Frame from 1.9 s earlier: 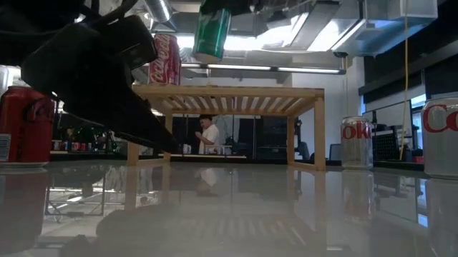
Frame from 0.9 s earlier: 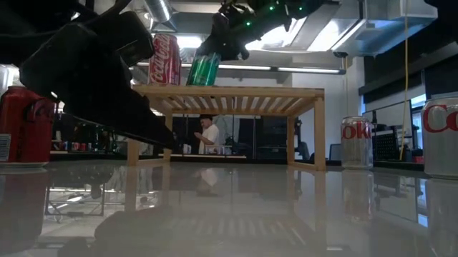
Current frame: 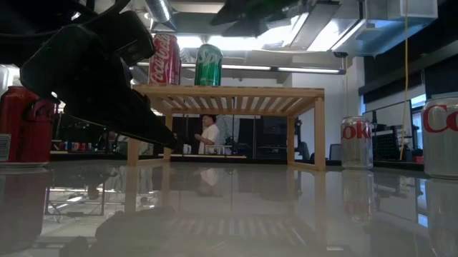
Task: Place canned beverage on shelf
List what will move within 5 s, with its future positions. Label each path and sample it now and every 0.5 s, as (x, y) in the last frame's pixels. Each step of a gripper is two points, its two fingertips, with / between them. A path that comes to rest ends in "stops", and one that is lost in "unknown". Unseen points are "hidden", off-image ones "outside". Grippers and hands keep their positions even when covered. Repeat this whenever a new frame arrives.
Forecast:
green Sprite can: (208, 67) (208, 67) (208, 67) (206, 67) (203, 66) (201, 67) stops
robot's left gripper: (177, 146)/(173, 141) (178, 145)/(174, 139) (178, 145)/(174, 140) (177, 146)/(173, 141) (177, 146)/(172, 141) (177, 147)/(172, 142) (177, 146)/(173, 141) (182, 141)/(178, 131) (191, 112)/(187, 100) (113, 58)/(109, 37) outside
robot's right gripper: (210, 24)/(221, 35) (222, 70)/(230, 73) (213, 71)/(222, 73) (204, 73)/(213, 76) (197, 69)/(208, 72) (213, 56)/(222, 61) (207, 82)/(217, 81) (216, 68)/(224, 69) outside/(255, 15) (339, 16)/(283, 43) outside/(319, 21)

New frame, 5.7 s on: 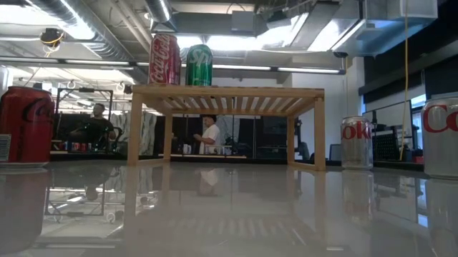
green Sprite can: hidden hidden hidden hidden hidden hidden (0, 134) (2, 135) (29, 16) (104, 11) (138, 12)
robot's left gripper: outside outside outside outside outside outside outside outside outside (125, 51)/(108, 25) (158, 51)/(156, 28)
robot's right gripper: outside outside outside outside outside outside/(312, 38) outside/(307, 42) outside/(302, 42) (410, 5)/(299, 53) outside/(264, 32) outside/(243, 15)

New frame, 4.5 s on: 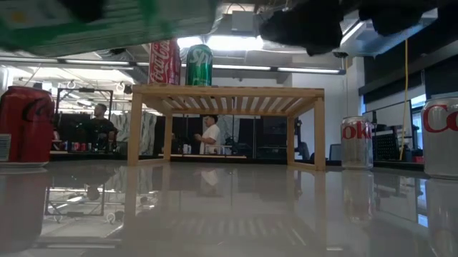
green Sprite can: (104, 11) (138, 12) (172, 14) (182, 34) (283, 30) (270, 13) hidden hidden hidden hidden hidden
robot's left gripper: (125, 51)/(108, 25) (158, 51)/(156, 28) (183, 52)/(187, 33) (173, 49)/(166, 16) outside (136, 46)/(152, 8) outside outside outside outside outside
robot's right gripper: outside/(264, 32) outside/(243, 15) outside/(207, 19) outside/(215, 22) (321, 1)/(292, 19) outside outside outside outside outside outside

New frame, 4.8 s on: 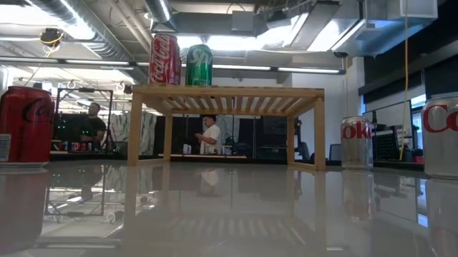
green Sprite can: hidden hidden hidden hidden (143, 83) (134, 100) (123, 112) (113, 110) (107, 109) stops
robot's left gripper: outside outside outside outside (186, 71)/(177, 32) (162, 115)/(150, 97) (162, 107)/(142, 75) (136, 60)/(112, 12) (76, 24)/outside (18, 111)/outside (68, 99)/outside
robot's right gripper: outside outside outside outside outside/(358, 35) outside/(357, 33) outside/(357, 33) outside/(351, 31) outside/(313, 36) (277, 45)/(268, 65) (234, 62)/(237, 77)

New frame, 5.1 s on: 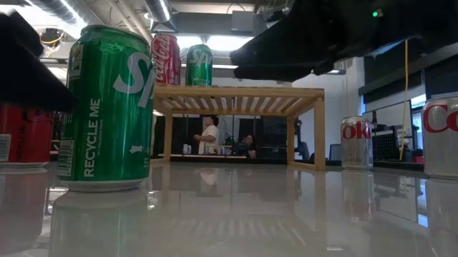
green Sprite can: (107, 109) (106, 109) (106, 109) (105, 108) (103, 106) (101, 104) (101, 104) (101, 104) (99, 102) stops
robot's left gripper: (78, 105)/outside (64, 116)/outside (77, 82)/outside (69, 116)/(25, 87) (59, 111)/(11, 82) (60, 111)/(15, 82) (60, 112)/(13, 83) stops
robot's right gripper: (230, 62)/(235, 77) (188, 98)/(208, 104) (153, 107)/(180, 111) (145, 100)/(172, 108) (142, 90)/(168, 102) (178, 71)/(192, 84) outside/(172, 12) outside/(137, 21) outside/(126, 42) outside/(117, 29) (65, 51)/(112, 83)

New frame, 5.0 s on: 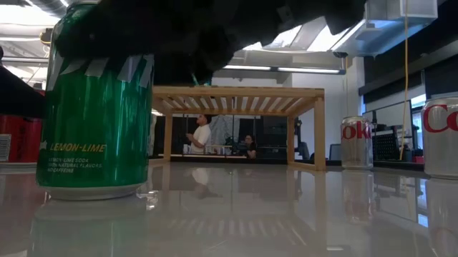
green Sprite can: (96, 101) (96, 99) (156, 26) (212, 1) (210, 37) (204, 44) (199, 51) (198, 56) stops
robot's left gripper: (60, 112)/(11, 83) (59, 111)/(10, 82) (52, 110)/outside (76, 131)/(22, 126) (103, 138)/(82, 160) (116, 145)/(100, 176) (116, 145)/(100, 176) (116, 145)/(100, 176) (116, 146)/(100, 177) (116, 146)/(100, 177) (116, 150)/(99, 181)
robot's right gripper: (62, 49)/(111, 82) (56, 52)/(97, 75) outside outside (196, 17)/(204, 26) (192, 35)/(201, 42) (187, 37)/(197, 45) (186, 40)/(197, 48) (184, 45)/(196, 51) stops

